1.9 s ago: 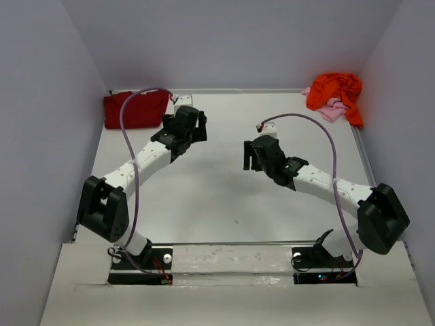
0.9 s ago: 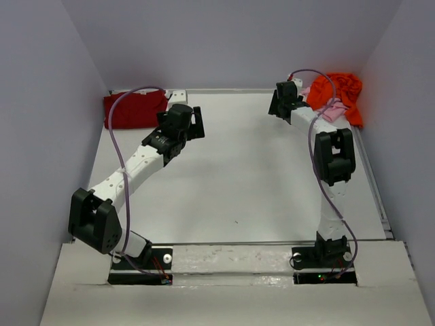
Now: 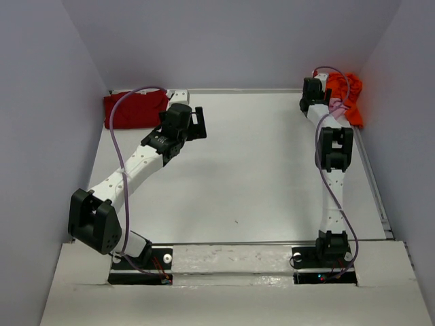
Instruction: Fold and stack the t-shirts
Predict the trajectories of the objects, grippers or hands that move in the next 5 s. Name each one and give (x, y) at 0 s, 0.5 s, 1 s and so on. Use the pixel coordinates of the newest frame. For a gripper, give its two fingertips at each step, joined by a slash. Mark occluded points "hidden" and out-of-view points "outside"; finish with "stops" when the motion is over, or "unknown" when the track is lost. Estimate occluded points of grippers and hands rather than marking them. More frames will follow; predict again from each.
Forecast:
orange t-shirt: (336, 94) (336, 94) (340, 94) (314, 89) (264, 109) (248, 152) (247, 162) (247, 161) stops
pink t-shirt: (326, 105) (326, 105) (325, 105) hidden (311, 102) stops
right gripper: (303, 104)/(327, 98) (309, 102)/(317, 101) (312, 93)/(317, 93) (300, 43)/(304, 42) (290, 36)/(294, 34) (288, 115)/(292, 116) (293, 145)/(300, 147) (290, 150)/(302, 152) (285, 151)/(299, 153) (281, 153)/(295, 155) (276, 155)/(292, 156)

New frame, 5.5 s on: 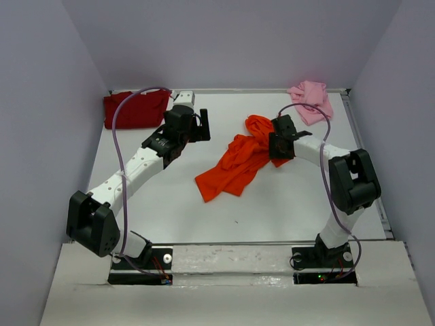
right gripper: (272, 156)/(290, 158) (274, 155)/(290, 156) (276, 153)/(291, 155) (277, 152)/(292, 153) (279, 151)/(293, 152) (277, 149)/(289, 150) (275, 149)/(282, 149) (275, 148)/(280, 148) (277, 139)/(282, 139) (273, 138)/(277, 139) (255, 151)/(274, 152)

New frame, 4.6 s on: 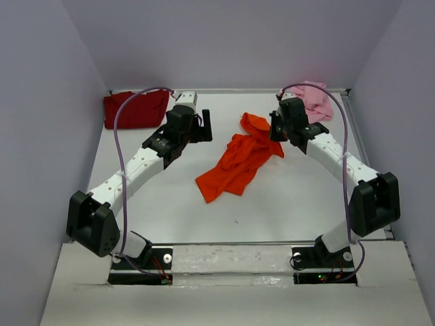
orange t-shirt: (243, 157) (241, 158) (241, 158) (241, 158) (241, 158) (242, 152) (247, 149) (246, 154) stops
left gripper: (168, 113)/(206, 110) (168, 113)/(206, 110) (168, 113)/(206, 110) (168, 113)/(206, 110) (168, 113)/(206, 110) (168, 113)/(206, 110) (170, 117)/(208, 114) (195, 162)/(230, 165) (194, 173)/(228, 181) (207, 182)/(238, 191) (209, 179)/(241, 190)
right gripper: (272, 139)/(277, 139) (253, 153)/(273, 153) (245, 151)/(268, 149) (250, 151)/(270, 149) (257, 149)/(262, 149) (268, 102)/(272, 103) (284, 91)/(288, 92) (278, 105)/(283, 105) (276, 114)/(280, 115) stops

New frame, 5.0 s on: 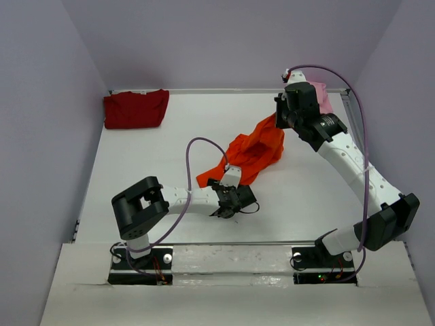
orange t-shirt: (246, 158) (246, 158) (246, 158) (246, 158) (247, 156) (241, 148) (232, 138) (229, 127) (232, 115) (232, 128) (236, 147)
left gripper: (209, 179)/(241, 190) (198, 175)/(230, 182) (205, 176)/(224, 181) (210, 180)/(217, 182) (198, 165)/(203, 166) (169, 139)/(173, 140) (133, 109)/(137, 111) (125, 90)/(129, 92) (157, 85)/(161, 86) (130, 119)/(134, 120) (109, 94)/(113, 96)
right gripper: (276, 116)/(280, 117) (276, 116)/(280, 117) (277, 117)/(281, 117) (277, 118)/(281, 119) (281, 116)/(285, 117) (310, 99)/(314, 97) (333, 81)/(337, 79) (334, 66)/(338, 64) (312, 63)/(316, 60) (329, 112)/(332, 110) (358, 84)/(362, 82)

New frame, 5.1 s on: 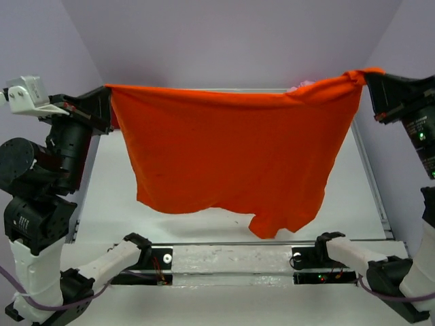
orange t-shirt: (237, 151) (234, 155) (240, 150) (240, 150) (243, 158) stops
left gripper: (105, 86)/(110, 88) (171, 90)/(175, 92) (173, 105)/(177, 104) (169, 105)/(173, 105) (171, 126)/(178, 124) (161, 132)/(181, 127) (158, 118)/(180, 113) (163, 121)/(186, 115) stops
right gripper: (364, 75)/(368, 73) (281, 81)/(285, 80) (272, 104)/(277, 105) (285, 109)/(290, 110) (288, 130)/(295, 132) (286, 138)/(307, 142) (279, 128)/(298, 131) (271, 135)/(288, 137) (269, 133)/(287, 135) (266, 132)/(279, 133) (267, 134)/(272, 134)

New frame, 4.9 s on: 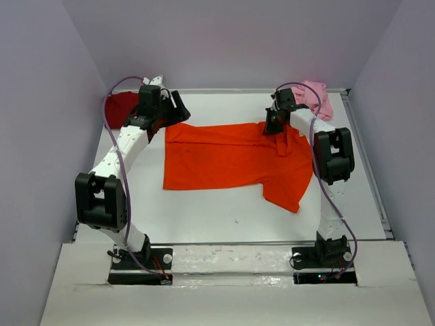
right gripper: (265, 133)/(271, 133) (271, 137)/(276, 137) (256, 170)/(273, 168) (260, 148)/(278, 148) (263, 125)/(277, 125) (272, 126)/(281, 126) (277, 128)/(283, 128) (275, 126)/(288, 126) (275, 128)/(286, 128) (282, 129)/(292, 129) (285, 127)/(298, 127)

